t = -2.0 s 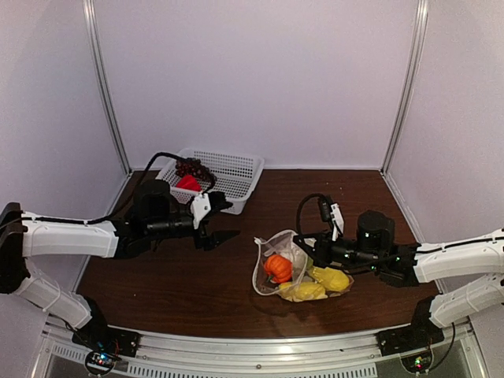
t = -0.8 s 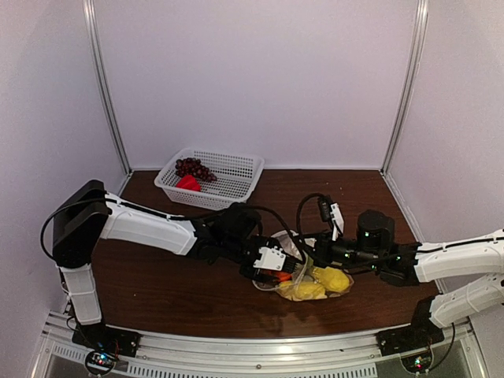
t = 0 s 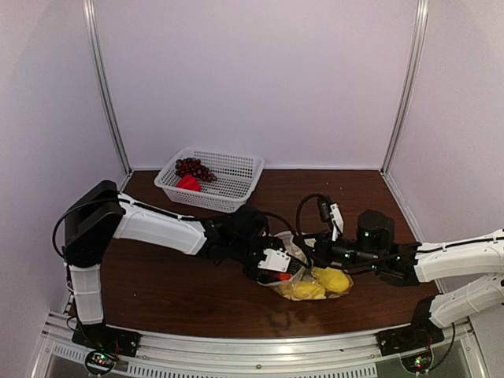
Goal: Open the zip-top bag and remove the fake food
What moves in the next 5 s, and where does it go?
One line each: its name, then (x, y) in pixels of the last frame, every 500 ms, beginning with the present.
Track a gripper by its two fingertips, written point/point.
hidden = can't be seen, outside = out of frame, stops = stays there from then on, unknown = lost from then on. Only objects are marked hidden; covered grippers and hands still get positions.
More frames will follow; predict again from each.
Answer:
orange toy pumpkin: (281, 269) (271, 264) (254, 223) (231, 172) (221, 164) (218, 169) (220, 178) (222, 189) stops
robot's left gripper: (285, 254)/(277, 278) (273, 259)/(268, 276) (259, 230)/(260, 250) (221, 164)/(231, 177) (207, 148)/(218, 154) (211, 166)/(222, 171) (208, 163)/(225, 171) (204, 152)/(226, 163) (203, 142)/(226, 159) (245, 218)/(254, 248) (281, 263)/(280, 276)

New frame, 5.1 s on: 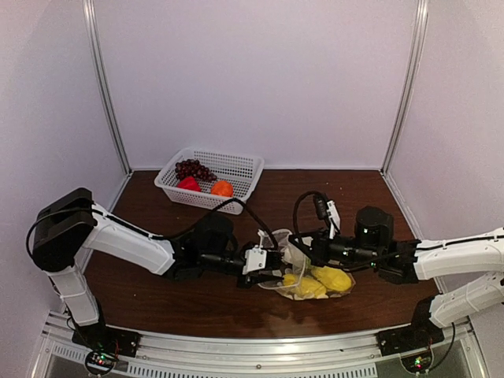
yellow toy corn cob: (304, 287) (306, 288) (307, 287) (303, 288) (290, 273) (249, 250) (230, 166) (216, 165) (213, 183) stops
robot's left gripper: (284, 265)/(283, 278) (293, 272)/(288, 293) (296, 278)/(291, 298) (289, 281)/(287, 295) (276, 268)/(276, 283) (234, 249)/(236, 263) (217, 172)/(225, 179) (203, 169)/(212, 173) (199, 174)/(215, 181) (199, 161)/(222, 172) (226, 193)/(245, 219)
robot's right gripper: (290, 239)/(290, 239) (291, 242)/(291, 242) (294, 250)/(294, 250) (298, 248)/(298, 248) (300, 248)/(300, 248) (301, 244)/(301, 244) (301, 243)/(301, 243) (302, 241)/(302, 241) (302, 241)/(302, 241) (300, 235)/(300, 235) (299, 236)/(299, 236)

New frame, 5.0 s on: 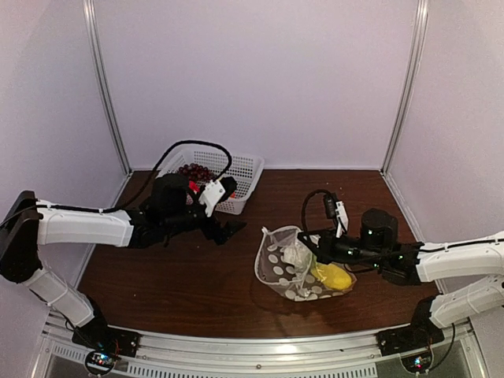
clear polka-dot zip-top bag: (302, 265) (303, 264) (304, 264) (302, 266) (302, 266) (302, 265) (303, 257) (299, 253) (299, 261) (299, 265) (297, 260)
white toy cauliflower: (302, 254) (302, 254) (304, 253) (307, 253) (307, 253) (308, 252) (306, 246) (304, 245) (293, 256) (280, 261) (262, 245)
yellow oval toy mango: (332, 276) (332, 276) (333, 276) (332, 276) (332, 276) (331, 275) (329, 267) (320, 270) (321, 278) stops
robot's left gripper: (228, 198)/(246, 224) (270, 245)/(273, 268) (286, 251)/(288, 268) (288, 246)/(292, 274) (291, 253)/(293, 275) (295, 247)/(298, 275) (298, 237)/(304, 268) (295, 239)/(299, 253) (280, 256)/(281, 261) (262, 263)/(263, 266) (241, 241)/(242, 243)
robot's right gripper: (300, 235)/(300, 235) (299, 234)/(299, 234) (291, 233)/(291, 233) (312, 213)/(326, 212) (330, 230)/(347, 233) (320, 242)/(334, 244) (314, 238)/(317, 239) (314, 241)/(314, 241) (320, 245)/(320, 245) (326, 243)/(326, 243) (328, 242)/(328, 242)

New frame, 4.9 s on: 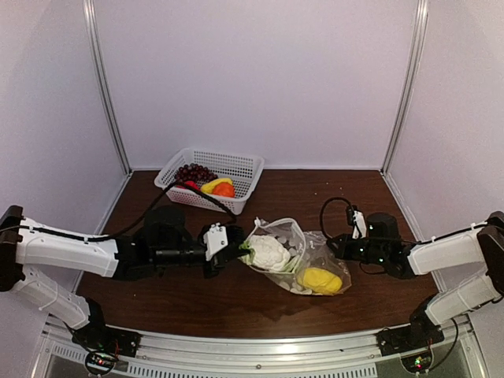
clear polka-dot zip-top bag: (297, 260) (296, 259) (295, 259) (295, 261) (294, 262) (291, 263) (291, 264) (291, 264) (293, 264) (297, 266) (287, 269)
white toy cauliflower: (268, 253) (240, 210) (229, 154) (242, 167) (238, 179) stops
yellow oval toy mango: (320, 280) (318, 280) (318, 282) (318, 283) (318, 283) (317, 280) (317, 279) (317, 279) (317, 279) (317, 282) (307, 282)
robot's left gripper: (248, 248)/(248, 250) (222, 208)/(223, 209) (217, 151)/(218, 151) (234, 166)/(234, 166) (227, 163)/(239, 175) (228, 184)/(240, 198) (232, 232)/(240, 250) (245, 255)/(250, 272) (265, 259)/(268, 275) (279, 262)/(282, 280) (293, 270)/(293, 291)
robot's right gripper: (328, 242)/(328, 242) (329, 242)/(329, 242) (328, 243)/(328, 243) (327, 244)/(327, 244) (325, 245)/(325, 245) (320, 238)/(323, 239) (320, 230)/(336, 232) (337, 254)/(351, 257) (332, 262)/(345, 265) (333, 274)/(335, 274) (315, 273)/(315, 273)

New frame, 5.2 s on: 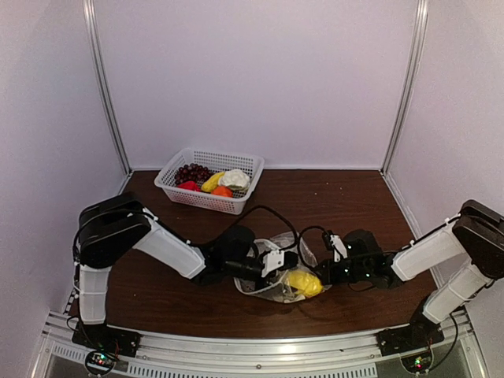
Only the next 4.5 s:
clear polka-dot zip-top bag: (283, 270) (281, 273) (286, 270) (297, 259) (305, 250) (307, 248) (306, 247) (311, 235) (317, 222) (317, 220)
yellow oval toy mango: (303, 283) (293, 287) (284, 282) (254, 256) (217, 200) (203, 161) (209, 172) (210, 178) stops
robot's left gripper: (296, 270)/(296, 291) (291, 278)/(290, 301) (276, 275)/(276, 293) (247, 259)/(250, 277) (207, 191)/(218, 200) (197, 160)/(209, 162) (203, 176)/(216, 178) (198, 173)/(219, 178) (177, 162)/(201, 160) (163, 199)/(187, 195)
robot's right gripper: (311, 273)/(311, 273) (308, 273)/(308, 273) (319, 268)/(319, 268) (333, 260)/(333, 260) (342, 252)/(342, 252) (342, 250)/(342, 250) (341, 247)/(341, 247) (341, 242)/(341, 242) (351, 218)/(352, 219) (346, 209)/(358, 213)

